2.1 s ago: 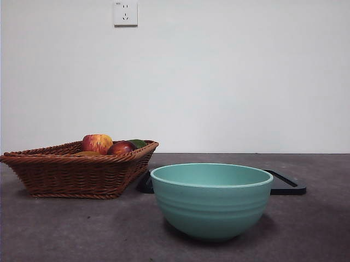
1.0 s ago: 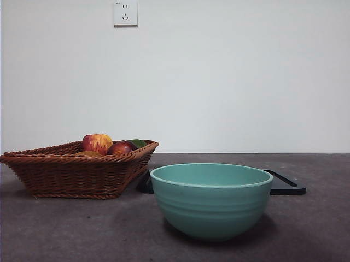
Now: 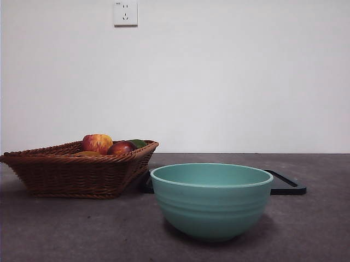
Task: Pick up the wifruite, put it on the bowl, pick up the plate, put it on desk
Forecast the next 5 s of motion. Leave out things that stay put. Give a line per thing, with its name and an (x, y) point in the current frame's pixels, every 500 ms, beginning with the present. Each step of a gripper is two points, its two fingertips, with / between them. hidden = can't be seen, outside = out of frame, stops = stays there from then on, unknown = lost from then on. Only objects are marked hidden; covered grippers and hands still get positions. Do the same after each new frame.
brown kiwi fruit: (86, 164) (86, 164) (86, 164) (86, 164) (86, 164) (81, 143) (159, 63) (199, 168) (206, 199) (213, 199) (214, 199)
left gripper: outside outside (7, 34)/(33, 0) (57, 96)/(100, 83) (61, 165)/(103, 163) (66, 138)/(98, 143) (136, 66)/(179, 58) (179, 163)/(219, 172) (184, 185)/(223, 191) (185, 142)/(226, 136) (144, 45)/(179, 24)

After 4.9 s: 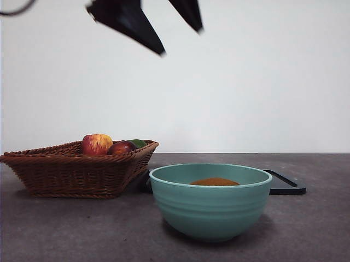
brown kiwi fruit: (214, 199) (214, 199) (214, 199) (214, 199) (214, 199) (215, 195) (215, 179) (214, 156) (213, 157) hidden hidden
teal bowl: (211, 201) (211, 201) (211, 201) (211, 201) (211, 201) (211, 196) (212, 180) (210, 158) (210, 161) (210, 165) (210, 165)
left gripper: (163, 54)/(200, 31) (72, 12)/(97, 0) (33, 25)/(52, 0) (33, 25)/(52, 0) (33, 25)/(52, 0) (33, 25)/(52, 0) (33, 25)/(51, 0) (31, 26)/(50, 0) stops
right gripper: outside outside outside (298, 63)/(342, 106) (249, 155)/(276, 167) (245, 180)/(258, 185) (242, 168)/(250, 169) (237, 147)/(243, 148) (231, 152)/(242, 153) (239, 119)/(258, 124) (265, 32)/(287, 43)

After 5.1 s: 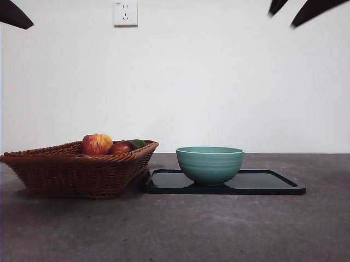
brown kiwi fruit: hidden hidden hidden hidden hidden hidden hidden hidden hidden (214, 124) (185, 7)
left gripper: (30, 27)/(49, 0) (30, 27)/(49, 0) (31, 27)/(49, 0) (32, 25)/(51, 0) (123, 44)/(150, 12) (185, 93)/(209, 81) (198, 146)/(218, 144) (205, 164)/(223, 161) (209, 166)/(222, 161) (207, 121)/(223, 119) (172, 7)/(191, 0)

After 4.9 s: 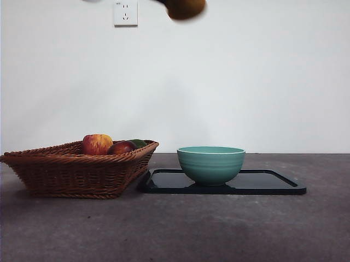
brown kiwi fruit: (185, 7) hidden (77, 41) (79, 121) hidden (88, 163) stops
left gripper: (172, 7)/(191, 0) outside (60, 34)/(92, 35) (66, 126)/(96, 126) (72, 149)/(100, 148) (62, 97)/(101, 85) (32, 36)/(57, 0) (29, 36)/(55, 0) stops
right gripper: outside outside outside outside outside outside outside outside (289, 23)/(309, 39) (236, 89)/(262, 98) (229, 135)/(250, 139)

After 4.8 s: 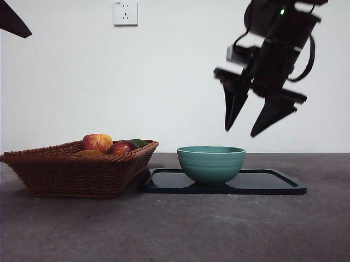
teal bowl: (211, 165) (211, 161) (214, 138) (234, 57) (234, 90) (215, 170) (208, 195) (210, 197) stops
left gripper: (28, 36)/(55, 0) (28, 36)/(54, 0) (27, 37)/(54, 0) (27, 37)/(53, 0) (27, 37)/(53, 0) (26, 37)/(53, 0) (26, 37)/(52, 0) (26, 37)/(52, 0) (26, 38)/(52, 0) (26, 35)/(48, 0) (31, 26)/(42, 5)
right gripper: (227, 130)/(252, 136) (232, 140)/(246, 144) (238, 127)/(244, 129) (267, 43)/(275, 47) (267, 73)/(276, 76) (246, 151)/(254, 153) (231, 171)/(250, 173) (237, 130)/(268, 136) (272, 43)/(298, 69) (295, 2)/(312, 42) (296, 10)/(308, 33)

